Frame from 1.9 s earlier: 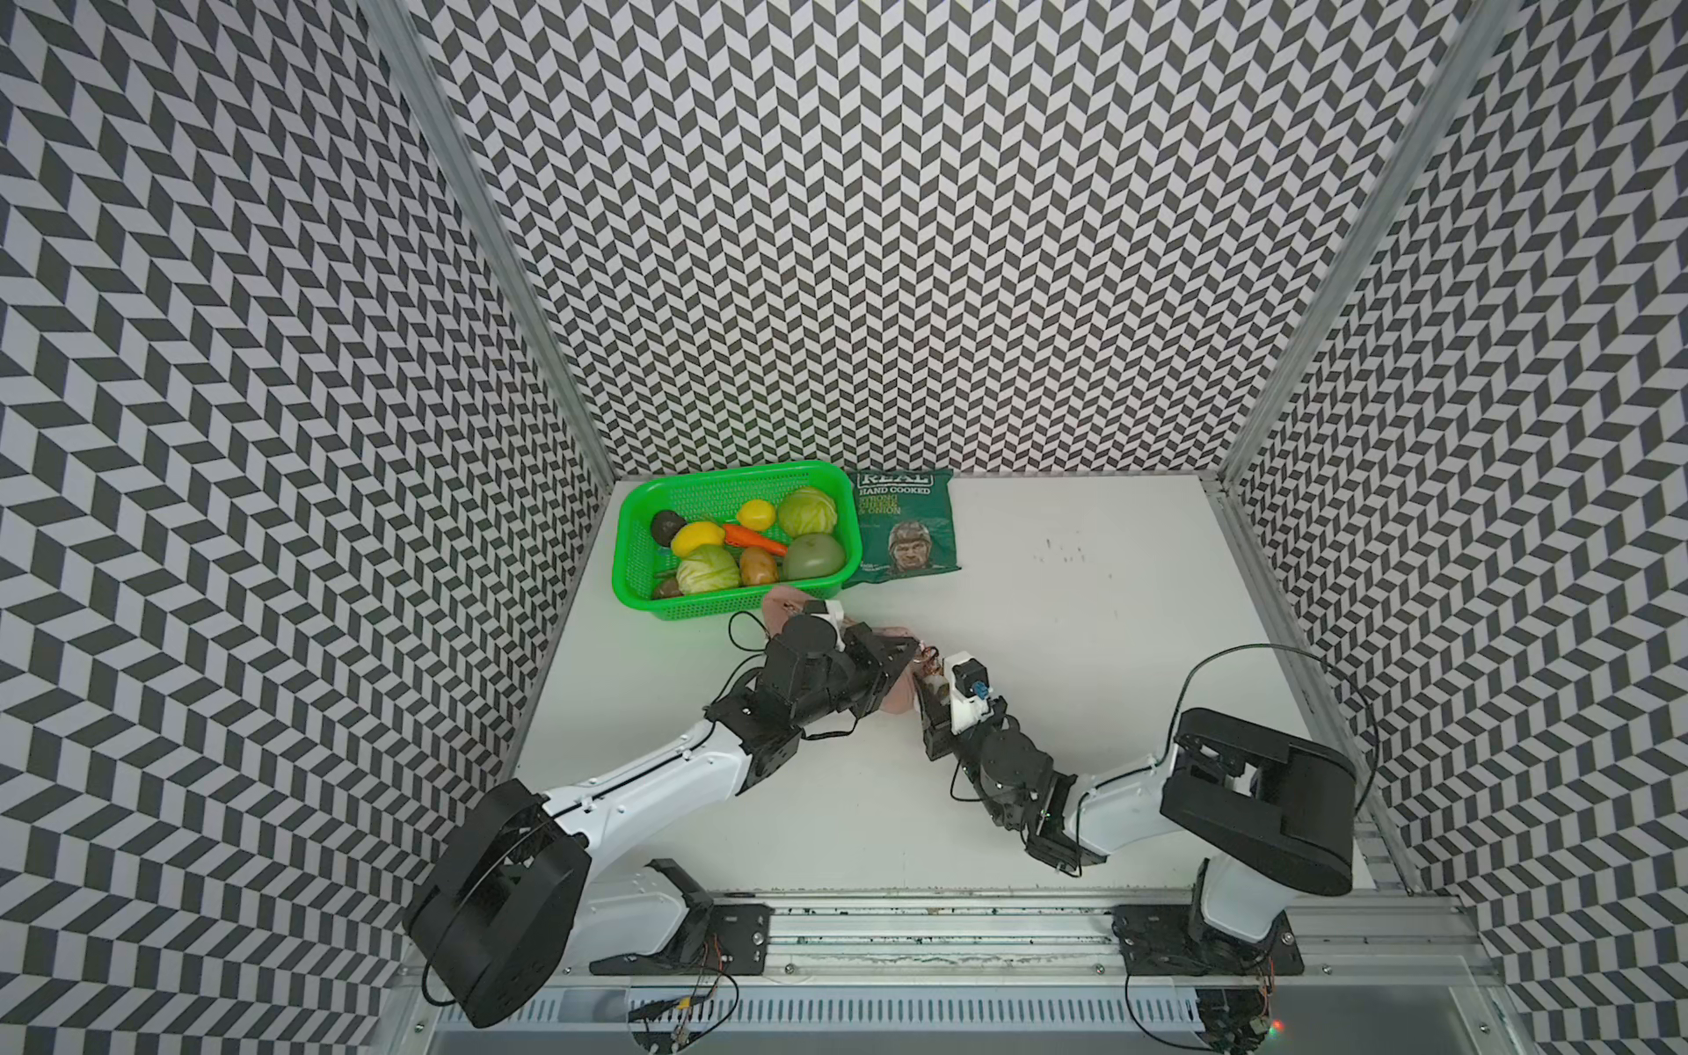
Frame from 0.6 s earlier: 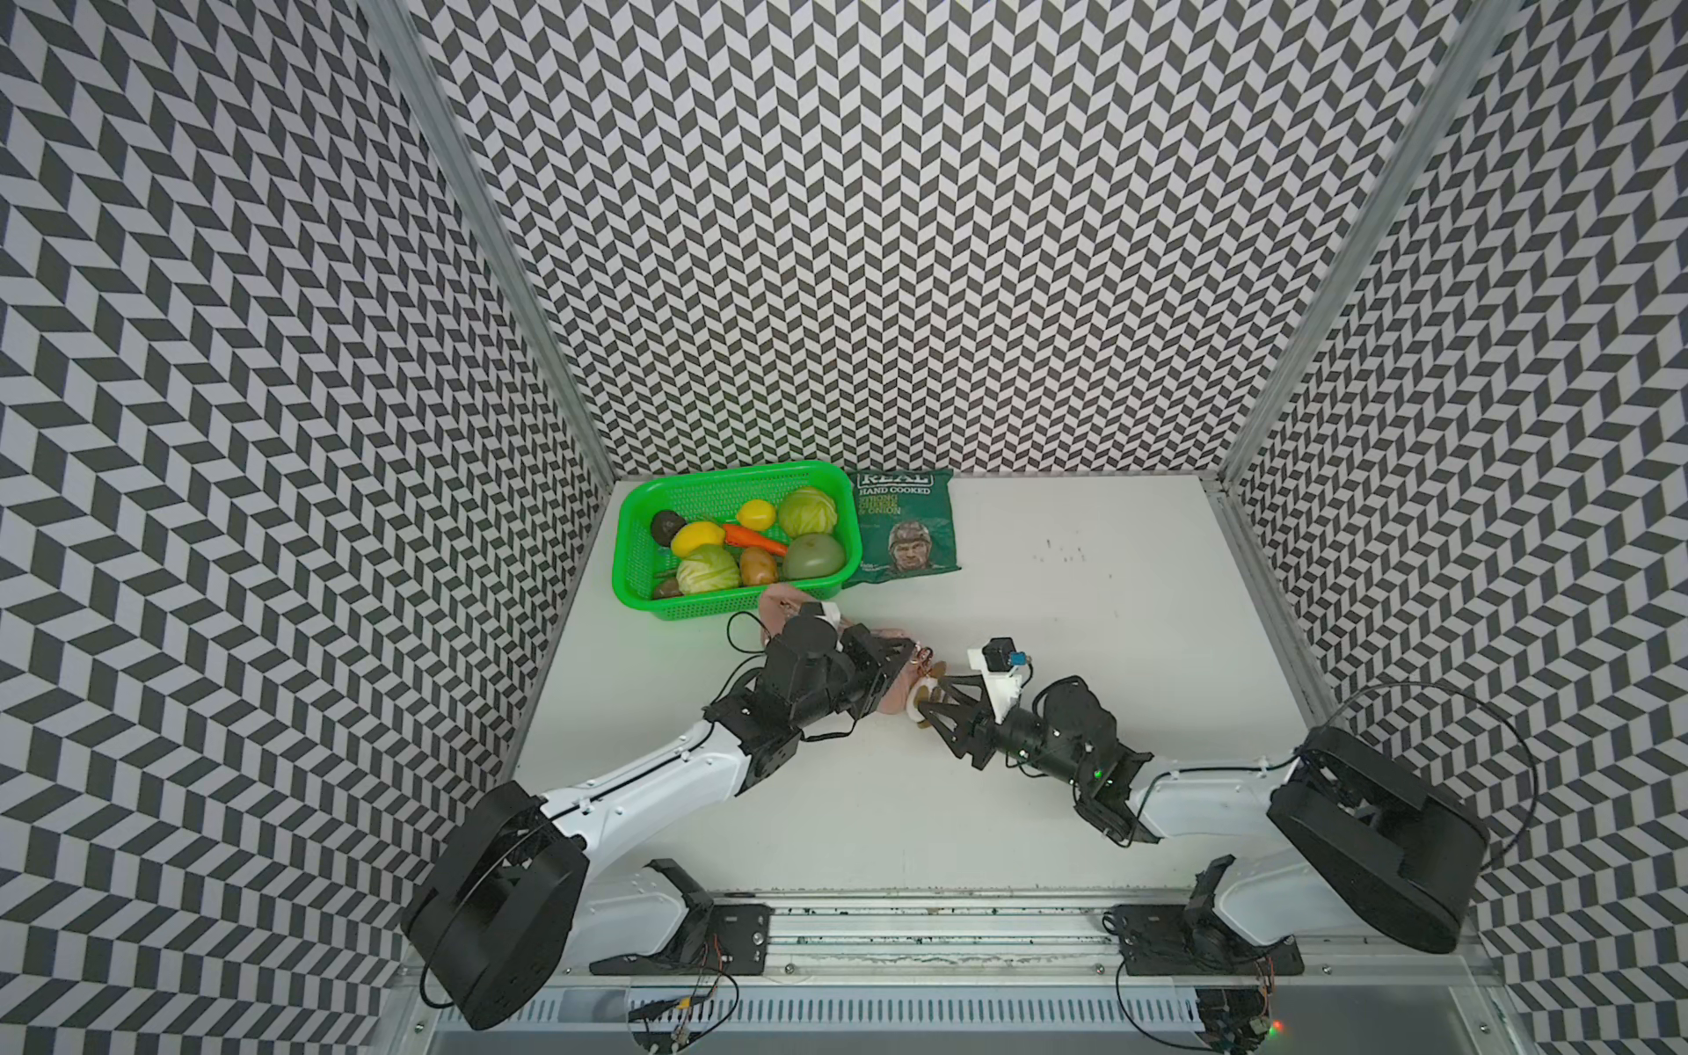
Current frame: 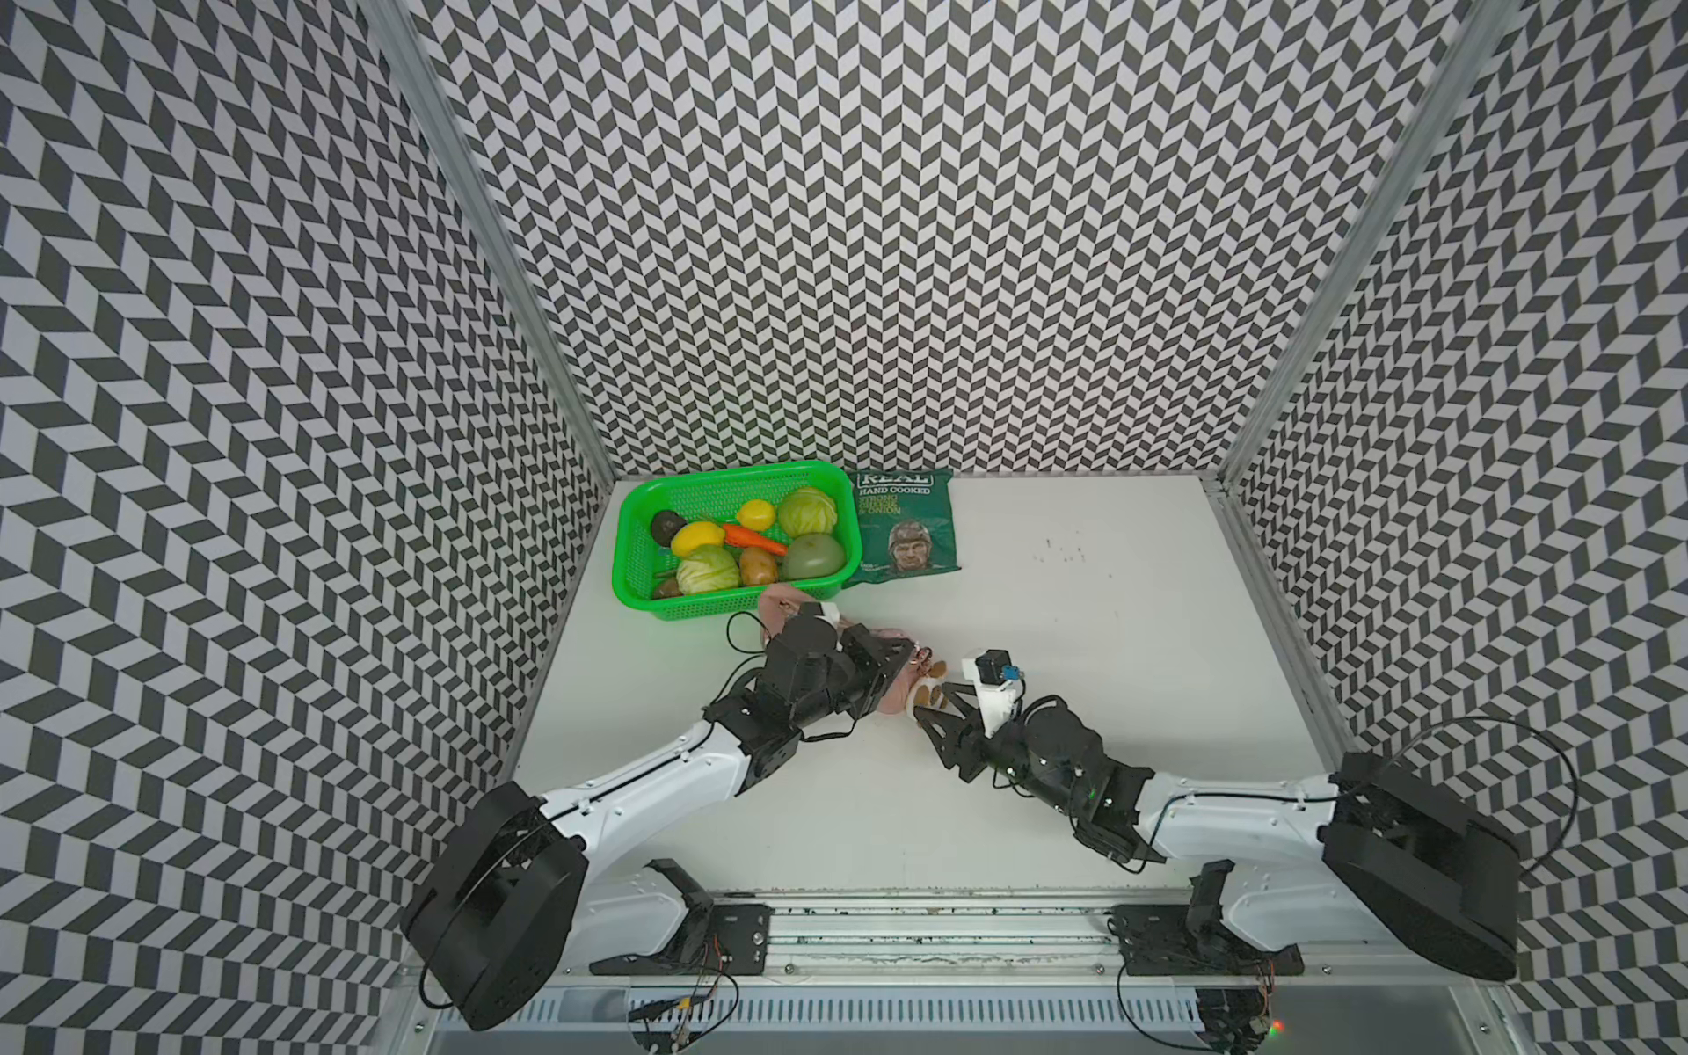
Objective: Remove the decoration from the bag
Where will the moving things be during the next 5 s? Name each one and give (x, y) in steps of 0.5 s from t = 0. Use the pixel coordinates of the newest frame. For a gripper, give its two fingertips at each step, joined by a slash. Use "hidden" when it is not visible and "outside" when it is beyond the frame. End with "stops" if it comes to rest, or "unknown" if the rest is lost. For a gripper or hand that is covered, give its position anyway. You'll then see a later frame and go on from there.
robot's right gripper: (915, 709)/(942, 689) (905, 701)/(933, 688) (931, 721)/(953, 709) (934, 688)/(966, 671) (921, 664)/(955, 650) (910, 663)/(943, 649) stops

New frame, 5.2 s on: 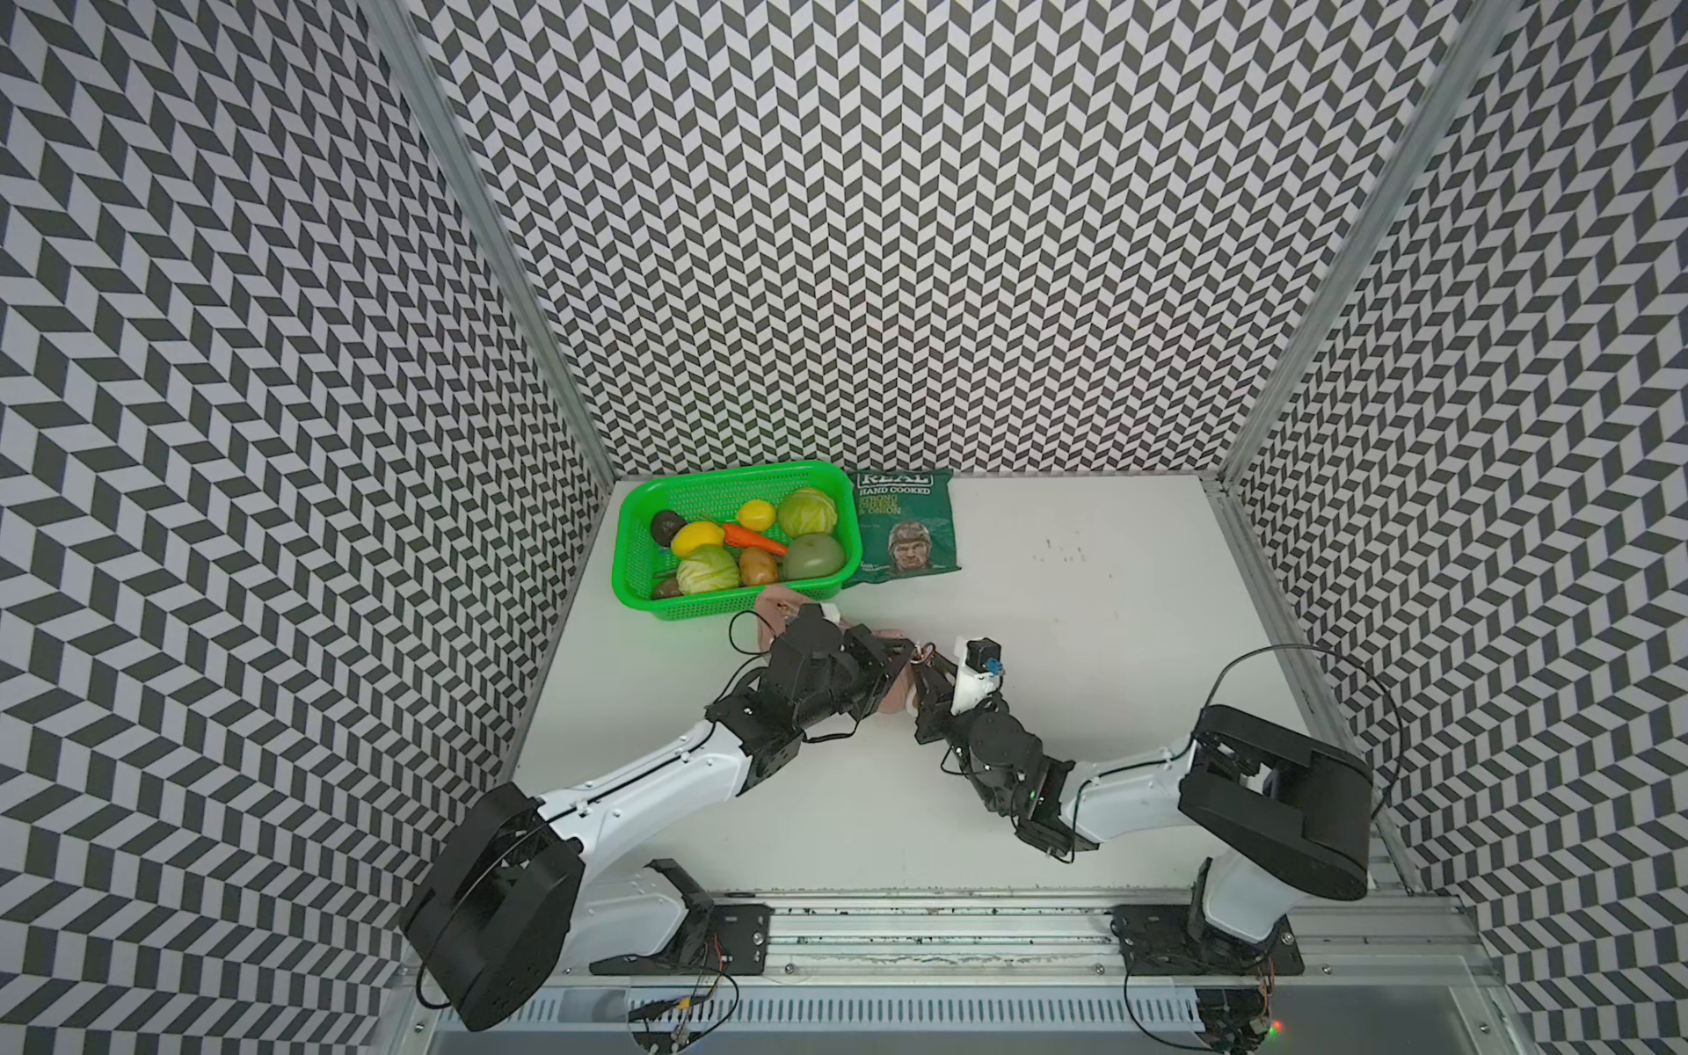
brown and white plush keychain: (928, 686) (934, 685) (942, 683) (942, 680) (936, 673) (946, 661) (957, 639) (964, 628) stops
robot's left gripper: (908, 649)/(910, 645) (910, 647)/(912, 643) (917, 647)/(918, 643) (912, 642)/(914, 638) (909, 641)/(910, 637) (920, 639)/(922, 635) (926, 651)/(928, 647) (920, 651)/(922, 647) (934, 658)/(975, 622) (889, 594)/(941, 574) (661, 557)/(739, 527)
robot's right gripper: (919, 657)/(933, 655) (922, 653)/(936, 651) (934, 653)/(949, 649) (935, 648)/(947, 646) (938, 634)/(945, 633) (953, 631)/(956, 631) (965, 594)/(966, 594) (1000, 625)/(1002, 625) (1015, 641)/(1033, 645) (1041, 604)/(1098, 621) (1177, 548)/(1241, 588)

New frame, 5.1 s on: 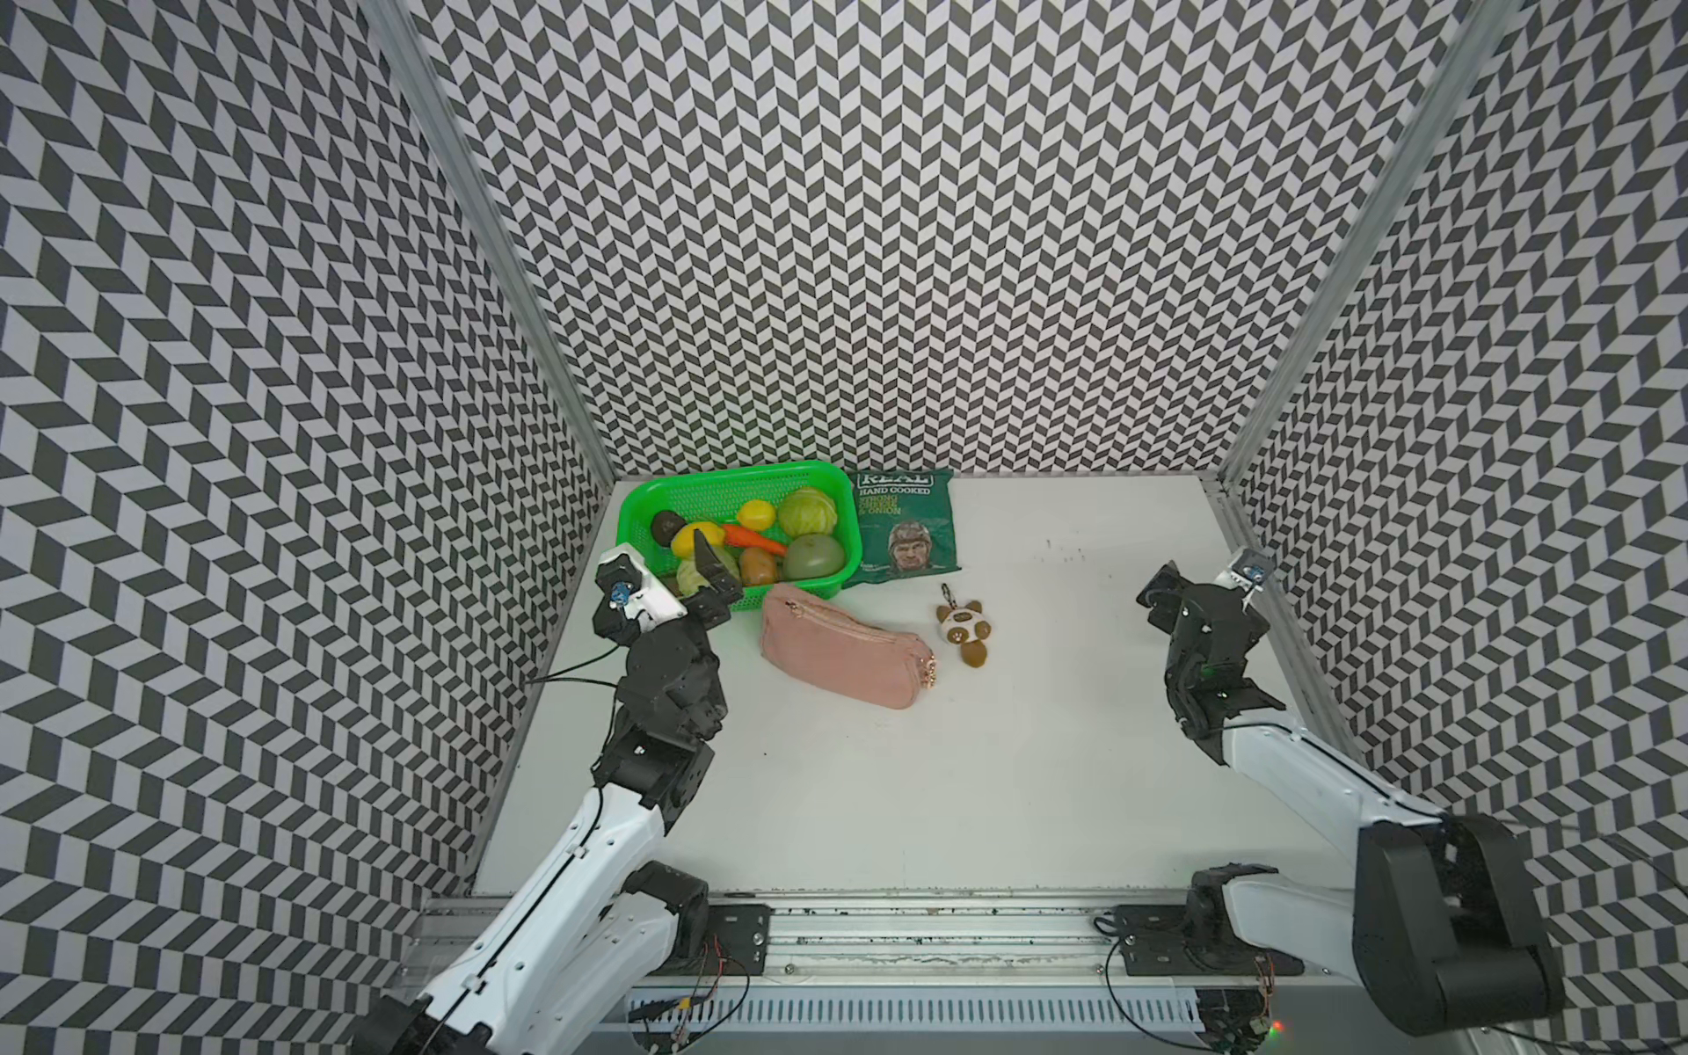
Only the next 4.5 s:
brown and white plush keychain: (965, 628) (965, 628) (965, 628) (965, 628) (968, 634) (973, 646) (979, 657) (992, 667) stops
robot's left gripper: (623, 570)/(700, 534) (637, 640)/(709, 620) (668, 613)/(736, 605) stops
robot's right gripper: (1171, 563)/(1236, 600) (1147, 608)/(1217, 630) (1133, 597)/(1202, 611) (1106, 545)/(1175, 553) (971, 557)/(1021, 553) (935, 604)/(979, 597) (946, 643)/(981, 635) (980, 591)/(1038, 584) (1129, 584)/(1201, 600) (1136, 595)/(1206, 610)

